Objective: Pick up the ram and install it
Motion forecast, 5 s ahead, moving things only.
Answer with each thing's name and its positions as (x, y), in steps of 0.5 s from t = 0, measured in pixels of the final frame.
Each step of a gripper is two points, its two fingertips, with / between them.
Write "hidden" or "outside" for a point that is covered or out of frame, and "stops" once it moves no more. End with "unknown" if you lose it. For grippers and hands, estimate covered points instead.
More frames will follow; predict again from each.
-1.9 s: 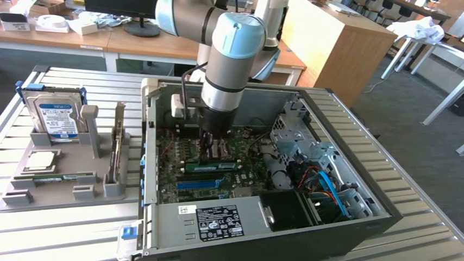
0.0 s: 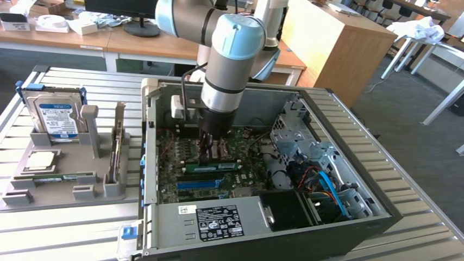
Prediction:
gripper: (202, 166)/(202, 166) (202, 166)/(202, 166) (202, 166)/(202, 166) (202, 166)/(202, 166) (202, 166)/(202, 166) (202, 165)/(202, 165) (203, 162)/(203, 163) (203, 159)/(203, 159) (204, 156)/(204, 156) (205, 152)/(205, 152) (205, 149)/(205, 149)

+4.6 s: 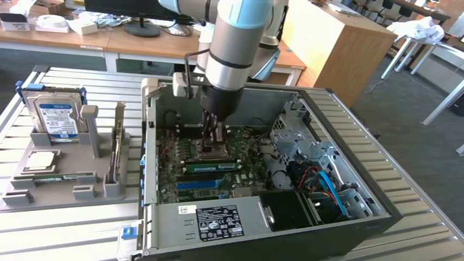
gripper: (205, 152)/(205, 152) (206, 148)/(206, 149) (206, 145)/(206, 145) (207, 142)/(207, 142) (208, 139)/(208, 139) (208, 136)/(208, 136) (209, 133)/(209, 133) (210, 130)/(210, 130) stops

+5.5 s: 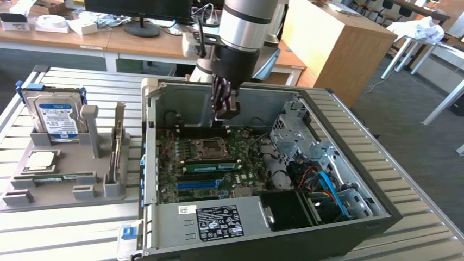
gripper: (215, 127)/(215, 127) (219, 128)/(219, 128) (222, 128)/(222, 128) (226, 128)/(226, 129) (230, 129)/(230, 129) stops

